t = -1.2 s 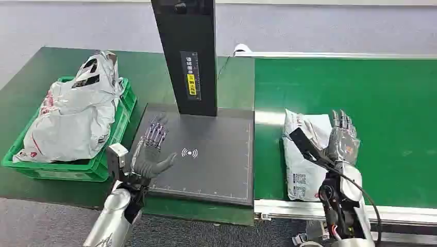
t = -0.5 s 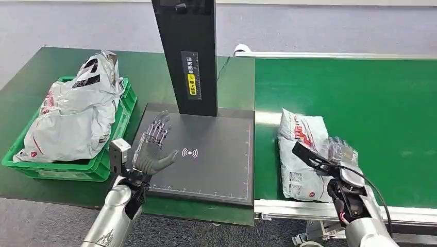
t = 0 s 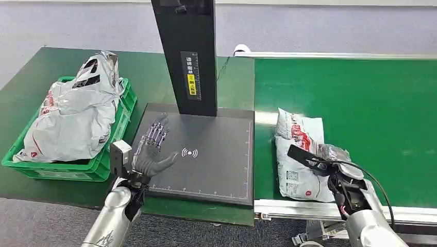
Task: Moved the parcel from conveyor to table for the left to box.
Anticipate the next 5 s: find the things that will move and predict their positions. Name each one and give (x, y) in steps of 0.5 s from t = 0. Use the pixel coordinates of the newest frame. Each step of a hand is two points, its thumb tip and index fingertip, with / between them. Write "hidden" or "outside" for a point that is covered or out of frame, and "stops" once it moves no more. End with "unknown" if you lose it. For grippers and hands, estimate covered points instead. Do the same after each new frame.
white plastic parcel with red print: (303, 156) (294, 158) (311, 97) (307, 104) (268, 124) (230, 143) (200, 159) (201, 157) (197, 153) (194, 153) (181, 145)
left robot hand: (177, 153)/(167, 116) (171, 153)/(161, 118) (164, 159)/(150, 121) (164, 158)/(150, 120) (164, 154)/(150, 116) (163, 150)/(150, 112) (170, 152)/(158, 113) (203, 178)/(197, 130) (210, 177)/(207, 145) (204, 167)/(201, 149) (187, 163)/(184, 146)
right robot hand: (309, 158)/(321, 146) (298, 162)/(296, 149) (311, 117)/(324, 106) (315, 116)/(329, 105) (277, 132)/(288, 119) (239, 148)/(247, 132) (210, 161)/(215, 140) (213, 162)/(221, 124) (216, 160)/(225, 122) (217, 161)/(227, 123) (220, 159)/(230, 121)

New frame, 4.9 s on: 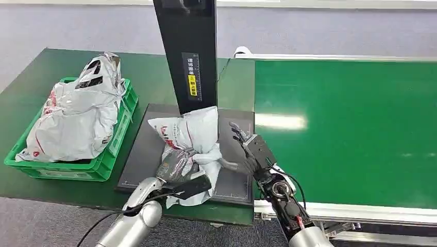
white plastic parcel with red print: (191, 153) (141, 113) (95, 85) (84, 95) (74, 105) (66, 114) (66, 115) (63, 111) (62, 112) stops
left robot hand: (198, 166)/(194, 150) (141, 154)/(145, 128) (108, 109)/(99, 92) (98, 111)/(87, 98) (87, 114)/(74, 104) (80, 115)/(65, 108) (81, 115)/(64, 99) (76, 122)/(39, 82) (54, 150)/(14, 120) (84, 154)/(65, 130) (127, 145)/(124, 113)
right robot hand: (219, 160)/(229, 122) (221, 155)/(234, 117) (222, 157)/(234, 119) (220, 159)/(231, 121) (218, 161)/(228, 124) (216, 163)/(226, 126) (217, 162)/(227, 126) (222, 164)/(233, 126) (232, 165)/(247, 126) (244, 160)/(268, 119) (251, 155)/(281, 113)

